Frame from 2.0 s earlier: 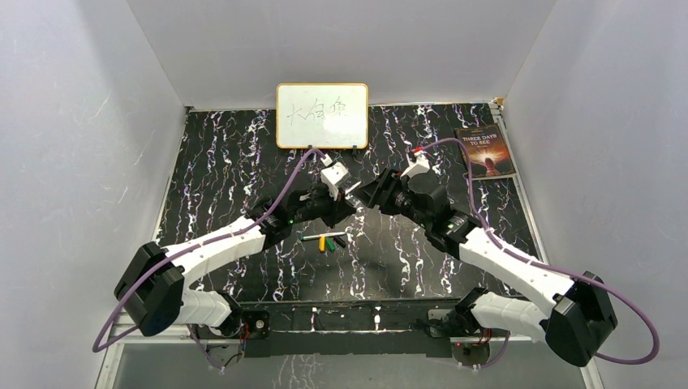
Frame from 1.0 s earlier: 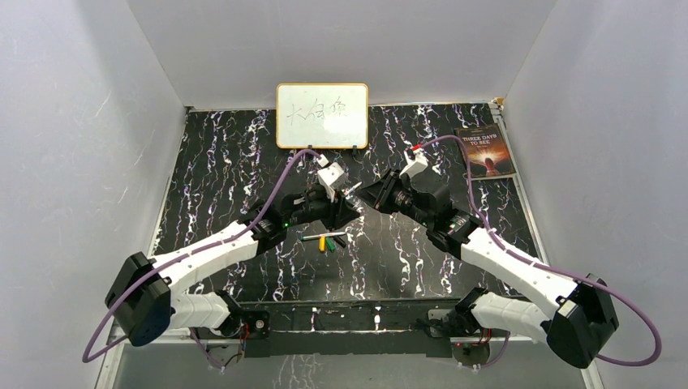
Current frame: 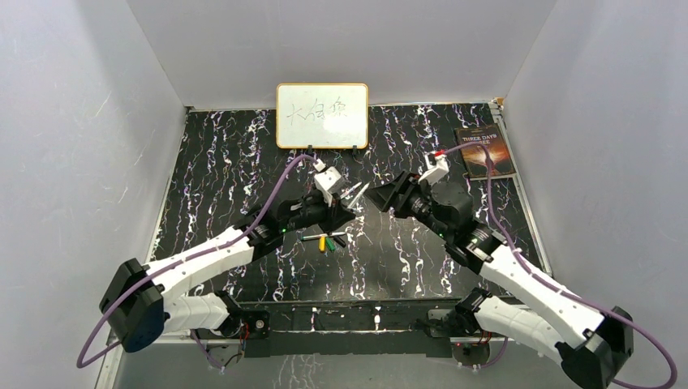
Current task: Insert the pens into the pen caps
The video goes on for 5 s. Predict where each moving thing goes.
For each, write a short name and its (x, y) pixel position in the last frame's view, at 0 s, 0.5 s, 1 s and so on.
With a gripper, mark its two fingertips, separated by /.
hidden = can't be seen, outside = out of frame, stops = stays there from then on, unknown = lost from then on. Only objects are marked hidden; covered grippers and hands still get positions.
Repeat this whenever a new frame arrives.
white pen with black tip: (357, 197) (332, 192) (313, 189) (308, 193) (309, 195) stops
robot's left gripper: (355, 213)/(356, 215) (331, 214)/(333, 216) (308, 208)/(310, 210) (304, 210)/(306, 212) (304, 212)/(307, 213) stops
robot's right gripper: (366, 190)/(379, 193) (382, 221)/(392, 220) (356, 262)/(360, 260) (338, 250)/(343, 248) (332, 238)/(342, 234) (335, 244)/(345, 239) (339, 243)/(343, 241) (350, 243)/(352, 242) (361, 253)/(364, 253) (356, 253)/(367, 250) (355, 249)/(365, 246)

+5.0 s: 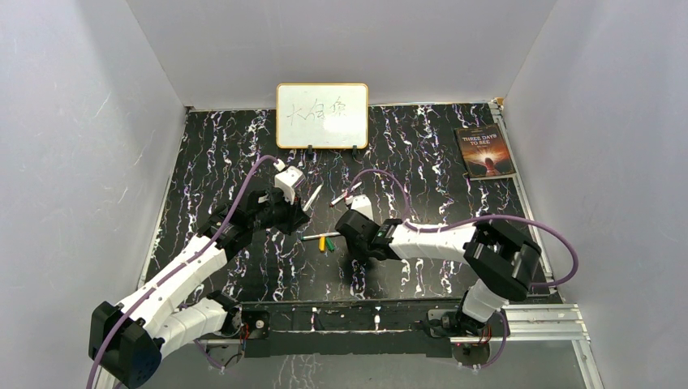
white pen with black tip: (312, 199) (312, 200) (321, 212) (336, 214) (347, 212) stops
black pen cap: hidden hidden (361, 203) (358, 192) (355, 183) stops
robot's left gripper: (307, 216)/(310, 217) (308, 216)/(310, 218) (321, 226)/(323, 227) (352, 236)/(353, 237) stops
robot's right gripper: (353, 249)/(364, 246) (360, 248)/(363, 247) (360, 214)/(363, 214) (363, 181)/(365, 182) (359, 178)/(361, 179) (353, 181)/(354, 182) stops

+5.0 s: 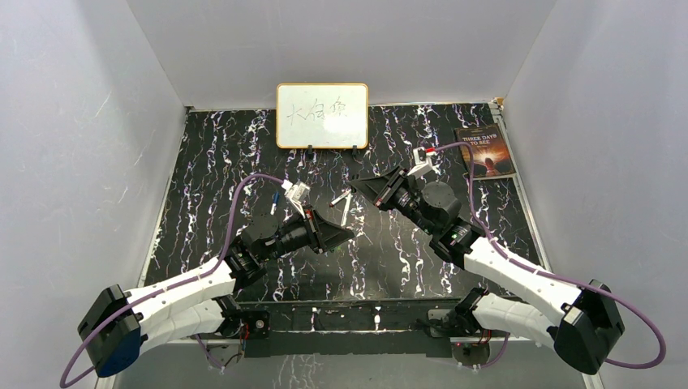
white pen with black tip: (346, 212) (346, 212) (346, 212) (346, 212) (348, 212) (351, 212) (353, 211) (359, 208) (368, 204) stops
black pen cap: (354, 184) (353, 180) (351, 181) (351, 181) (353, 183) (355, 185) (358, 187) (364, 187) (373, 185) stops
robot's left gripper: (353, 233)/(354, 233) (353, 233)/(354, 233) (353, 233)/(354, 233) (353, 233)/(354, 233) (353, 233)/(354, 233) (356, 233)/(357, 234) (360, 228)/(361, 229) (369, 218)/(371, 218) (371, 216)/(373, 217) stops
robot's right gripper: (353, 180)/(355, 181) (353, 176)/(355, 177) (351, 178)/(353, 178) (351, 177)/(352, 178) (351, 181)/(352, 181) (353, 186)/(355, 187) (357, 187)/(359, 187) (365, 184)/(367, 184) (371, 187)/(373, 187) (375, 187)/(377, 187) (373, 195)/(375, 195)

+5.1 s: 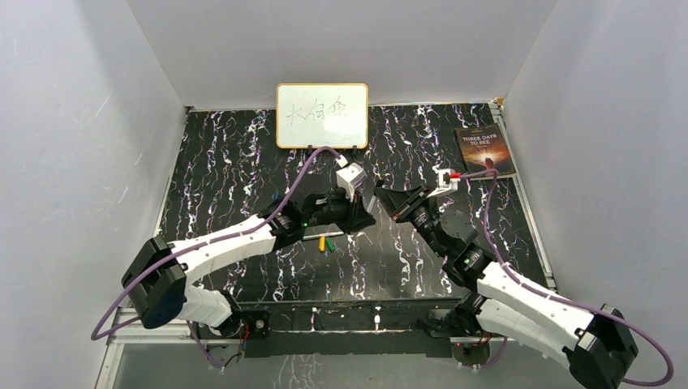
white pen with black tip: (371, 204) (345, 115) (341, 146) (325, 177) hidden (277, 225) stops
black pen cap: (378, 187) (340, 97) (341, 130) (328, 163) hidden hidden hidden hidden (281, 204) hidden hidden
robot's left gripper: (373, 214)/(375, 216) (359, 121)/(362, 122) (350, 162)/(353, 164) (301, 207)/(304, 208) (283, 222)/(286, 222) (278, 227)/(281, 228) (275, 228)/(281, 229) (274, 227)/(281, 228) (287, 203)/(295, 203) (327, 208)/(342, 218) (337, 190)/(356, 207)
robot's right gripper: (374, 192)/(376, 192) (358, 272)/(359, 272) (362, 257)/(363, 257) (365, 249)/(367, 249) (367, 251)/(369, 250) (368, 250)/(369, 250) (369, 252)/(370, 252) (370, 256)/(372, 255) (371, 256)/(372, 255) (370, 252)/(371, 252) (376, 251)/(378, 251)

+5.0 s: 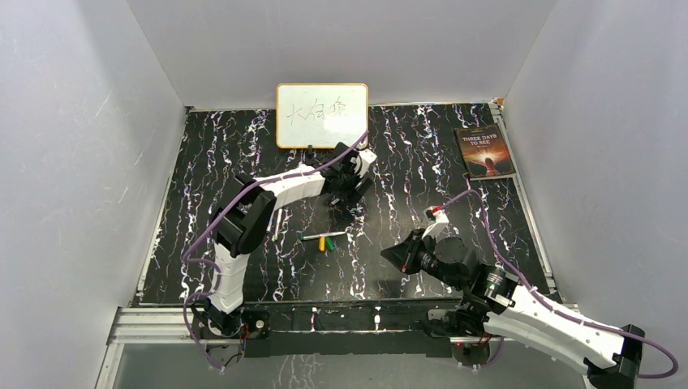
white pen with green tip: (345, 193) (345, 193) (345, 193) (351, 190) (354, 189) (354, 190) (354, 192) (354, 192) (354, 191) (341, 189) (318, 192)
robot's left gripper: (338, 186)/(355, 201) (338, 193)/(347, 201) (342, 198)/(343, 199) (345, 202)/(347, 203) (351, 201)/(352, 202) (350, 200)/(351, 201) (352, 204)/(354, 205) (353, 201)/(359, 206) (357, 204)/(359, 206) (312, 198)/(314, 199) (297, 207)/(300, 208)
robot's right gripper: (381, 251)/(383, 251) (383, 258)/(384, 258) (384, 257)/(385, 257) (369, 239)/(371, 239) (354, 196)/(366, 198) (356, 188)/(366, 190) (354, 190)/(361, 191) (354, 189)/(357, 189) (353, 188)/(357, 189) (364, 223)/(374, 222) (341, 251)/(351, 245)

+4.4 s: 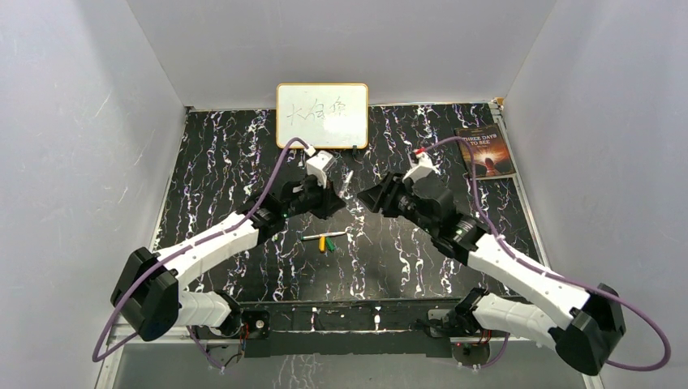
white pen with green tip: (345, 188) (323, 191) (300, 195) (294, 197) (294, 197) (294, 198) (297, 197) (310, 203) (339, 217) (342, 214) (343, 213)
green pen cap: (330, 244) hidden hidden hidden hidden hidden hidden hidden (347, 179) (344, 174) (342, 175)
robot's left gripper: (343, 201)/(345, 202) (305, 205)/(307, 206) (296, 209)/(298, 209) (294, 210)/(297, 210) (294, 210)/(296, 211) (295, 211)/(297, 212) (297, 210)/(300, 211) (324, 222)/(326, 222) (351, 226)/(352, 227) stops
robot's right gripper: (359, 193)/(370, 194) (357, 247)/(368, 243) (333, 249)/(344, 243) (328, 250)/(338, 244) (325, 247)/(335, 240) (325, 243)/(332, 239) (331, 241)/(334, 240) (352, 189)/(354, 189) (346, 169)/(348, 169) stops

